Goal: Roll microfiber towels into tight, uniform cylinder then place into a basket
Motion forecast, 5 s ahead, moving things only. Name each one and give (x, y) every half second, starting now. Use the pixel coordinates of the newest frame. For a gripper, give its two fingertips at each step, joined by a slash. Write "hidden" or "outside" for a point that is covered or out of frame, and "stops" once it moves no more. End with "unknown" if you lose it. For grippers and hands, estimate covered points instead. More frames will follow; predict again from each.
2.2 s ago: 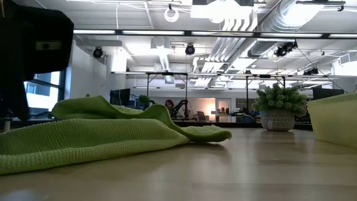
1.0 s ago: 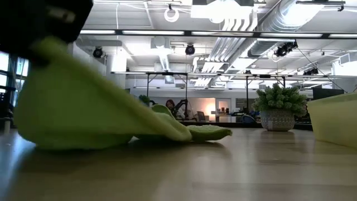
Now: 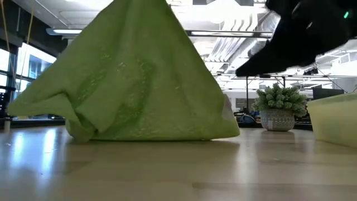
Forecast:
green microfiber towel: (134, 83) (131, 81) (128, 80) (133, 77) (151, 69) (161, 63) (159, 65) (163, 76) (155, 111) (148, 118) (142, 118)
robot's left gripper: outside outside outside outside outside outside outside (112, 23)/(112, 23) (79, 68)/(79, 68) (66, 59)/(66, 59) (73, 83)/(73, 83)
robot's right gripper: (236, 71)/(235, 75) (227, 107)/(225, 105) (221, 132)/(220, 129) (222, 121)/(222, 120) (238, 47)/(238, 47) (235, 11)/(235, 11) (219, 21)/(219, 21) (218, 35)/(218, 35) (229, 94)/(229, 94) (232, 98)/(232, 98) (208, 104)/(208, 104)

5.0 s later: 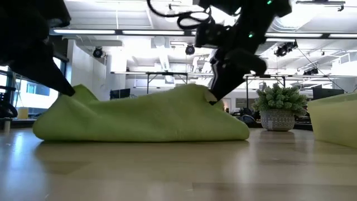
green microfiber towel: (142, 118) (137, 122) (136, 123) (136, 124) (135, 125) (133, 129) (134, 131) (132, 131) (129, 132) (127, 134) (125, 135)
robot's left gripper: (73, 83)/(73, 83) (80, 85)/(80, 85) (84, 87)/(84, 87) (85, 90)/(85, 90) (82, 101)/(82, 101) (80, 103)/(80, 103) (73, 107)/(74, 108) (69, 105)/(73, 111) (73, 117)/(74, 121) (103, 110)/(104, 105) (93, 104)/(86, 105)
robot's right gripper: (208, 104)/(208, 104) (207, 122)/(207, 122) (199, 116)/(199, 116) (202, 125)/(202, 125) (203, 121)/(200, 118) (191, 114)/(191, 112) (196, 124)/(197, 122) (196, 125)/(197, 123) (195, 139)/(195, 135) (183, 119)/(183, 113) (183, 116)/(189, 115)

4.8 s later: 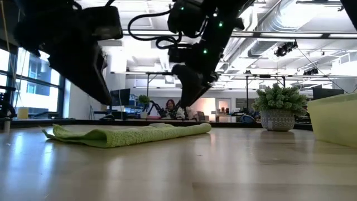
green microfiber towel: (125, 135) (124, 135) (119, 137) stops
robot's left gripper: (110, 93)/(108, 91) (75, 120)/(66, 122) (84, 122)/(77, 113) (92, 76)/(72, 69) (88, 82)/(68, 76) (87, 79)/(65, 73) (87, 80)/(65, 74) (116, 29)/(101, 6) outside (74, 101)/(48, 103) (78, 129)/(55, 136)
robot's right gripper: (181, 107)/(186, 105) (191, 129)/(196, 127) (180, 126)/(183, 123) (179, 114)/(176, 112) (175, 118)/(164, 110) (168, 128)/(158, 119) (169, 145)/(159, 135) (168, 148)/(160, 140) (171, 103)/(162, 100) (184, 149)/(171, 138) (181, 149)/(171, 140)

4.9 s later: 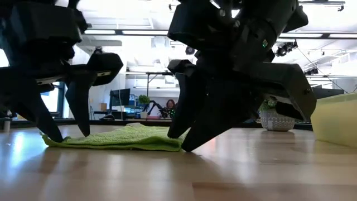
green microfiber towel: (120, 138) (106, 139) (107, 139) (106, 140) (104, 140) (103, 133) (107, 130) (116, 134) (121, 135) stops
robot's left gripper: (84, 126)/(61, 134) (62, 133)/(36, 135) (63, 133)/(37, 135) (68, 132)/(44, 133) (68, 119)/(42, 120) (46, 66)/(5, 62) (67, 57)/(41, 55) (100, 100)/(91, 106) (92, 123)/(81, 131) stops
robot's right gripper: (183, 150)/(171, 139) (175, 145)/(175, 145) (192, 139)/(179, 129) (176, 152)/(161, 137) (173, 154)/(173, 153) (161, 124)/(161, 124) (165, 133)/(165, 133) (170, 138)/(170, 138) (177, 125)/(178, 127) (174, 104)/(169, 101) (170, 143)/(165, 135)

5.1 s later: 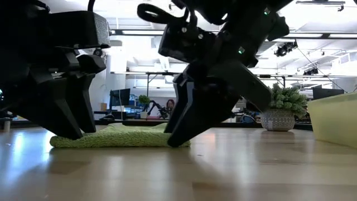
green microfiber towel: (120, 136) (124, 135) (128, 135) (138, 129) (143, 130) (143, 133) (138, 125) (149, 129) (148, 129) stops
robot's left gripper: (90, 125)/(80, 132) (83, 85)/(71, 86) (62, 50)/(40, 46) (72, 70)/(50, 76) (117, 103)/(109, 114) (107, 130)/(107, 131) (95, 121)/(95, 121) (95, 135)/(95, 135) (96, 134)/(96, 134) (93, 134)/(93, 134) (100, 116)/(99, 115)
robot's right gripper: (172, 149)/(167, 141) (183, 156)/(182, 154) (181, 143)/(181, 143) (183, 132)/(183, 132) (185, 138)/(185, 138) (186, 138)/(186, 139) (182, 107)/(181, 110) (210, 91)/(198, 95) (195, 110)/(178, 101) (189, 129)/(180, 119) (202, 138)/(202, 138)

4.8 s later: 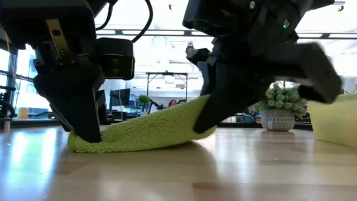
green microfiber towel: (145, 127) (148, 129) (152, 130) (152, 130) (151, 130) (151, 130) (151, 130) (154, 131) (157, 132) (159, 132) (161, 131)
robot's left gripper: (91, 132)/(91, 132) (87, 77)/(85, 70) (80, 37)/(64, 24) (104, 84)/(94, 82) (119, 79)/(115, 76) (95, 80)/(86, 74) (114, 80)/(96, 74) (118, 127)/(112, 130) (96, 118)/(96, 117) (107, 137)/(107, 137) (93, 145)/(94, 144)
robot's right gripper: (195, 130)/(194, 130) (200, 138)/(200, 138) (200, 141)/(200, 141) (198, 141)/(198, 141) (197, 140)/(197, 140) (197, 140)/(197, 140) (197, 140)/(197, 140) (197, 140)/(197, 140) (198, 139)/(198, 139) (203, 142)/(203, 142) (222, 88)/(212, 95)

